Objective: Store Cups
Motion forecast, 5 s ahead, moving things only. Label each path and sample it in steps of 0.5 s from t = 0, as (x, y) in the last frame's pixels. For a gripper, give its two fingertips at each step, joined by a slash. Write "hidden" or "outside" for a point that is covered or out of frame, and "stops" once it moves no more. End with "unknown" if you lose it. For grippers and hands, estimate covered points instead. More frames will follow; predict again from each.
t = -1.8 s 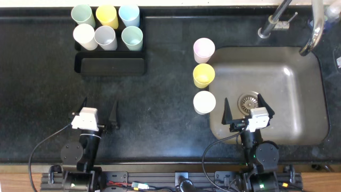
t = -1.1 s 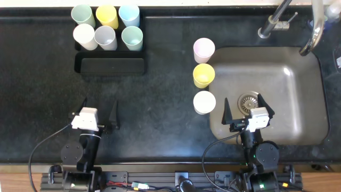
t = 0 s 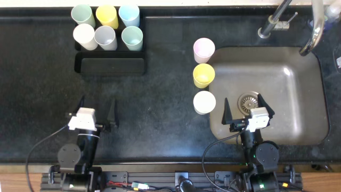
pink cup: (204, 50) (204, 50) (204, 50) (204, 50) (204, 50) (202, 51) (135, 18) (75, 53) (84, 55) stops
left gripper: (84, 95)/(115, 98) (117, 79)/(146, 82) (151, 63)/(177, 66) (184, 47)/(208, 50) (188, 51)/(202, 53) (194, 52)/(197, 52) (122, 21)/(125, 21) (68, 55)/(70, 54) (77, 57)/(79, 55) (77, 58)/(80, 56) (66, 57)/(82, 52)

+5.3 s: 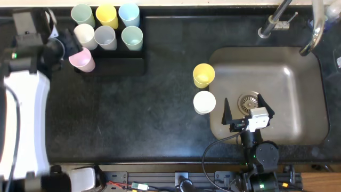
yellow cup: (204, 75) (204, 75) (204, 75) (197, 70) (157, 58) (107, 54) (105, 56) stops
left gripper: (59, 57)/(83, 50) (156, 58)/(181, 63) (184, 73)/(202, 77) (188, 69)/(192, 70) (147, 58)/(150, 59) (96, 55)/(99, 56) (95, 57)/(98, 58) (94, 59)/(96, 60) (93, 59)/(97, 59) (89, 58)/(103, 60) (74, 67)/(97, 67)

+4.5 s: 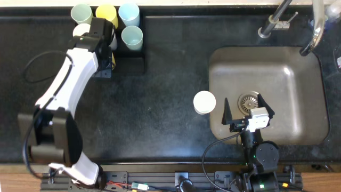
left gripper: (89, 58)/(103, 60) (74, 67)/(97, 67) (59, 76)/(91, 75) (55, 84)/(90, 82) (66, 91)/(99, 89) (77, 97)/(108, 96) stops
right gripper: (226, 98)/(259, 94) (226, 98)/(259, 94) (226, 98)/(259, 94) (226, 98)/(259, 94) (226, 98)/(259, 94) (226, 98)/(259, 94) (226, 98)/(259, 94) (226, 98)/(259, 94) (218, 101)/(249, 94) (214, 95)/(250, 85) (219, 84)/(260, 77)

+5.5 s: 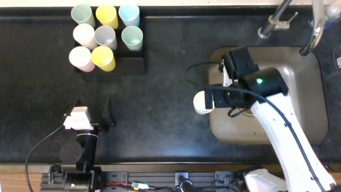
white cup: (204, 102) (204, 102) (204, 102) (203, 99) (180, 80) (139, 50) (136, 56) (136, 59) (133, 59) (129, 59) (128, 58)
right gripper: (207, 99)/(240, 97) (207, 106)/(235, 105) (208, 102)/(224, 101) (210, 99)/(213, 98) (188, 79)/(191, 79) (148, 50)/(150, 49) (143, 55)/(146, 54) (142, 58)/(145, 57) (139, 60)/(146, 57) (150, 65)/(167, 61) (190, 75)/(217, 71)

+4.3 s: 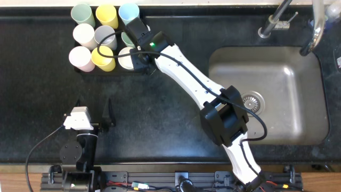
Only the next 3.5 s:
right gripper: (134, 61)/(147, 57) (174, 71)/(197, 67) (214, 81)/(247, 78) (237, 88)/(274, 86) (233, 92)/(268, 90) (229, 96)/(261, 94) stops

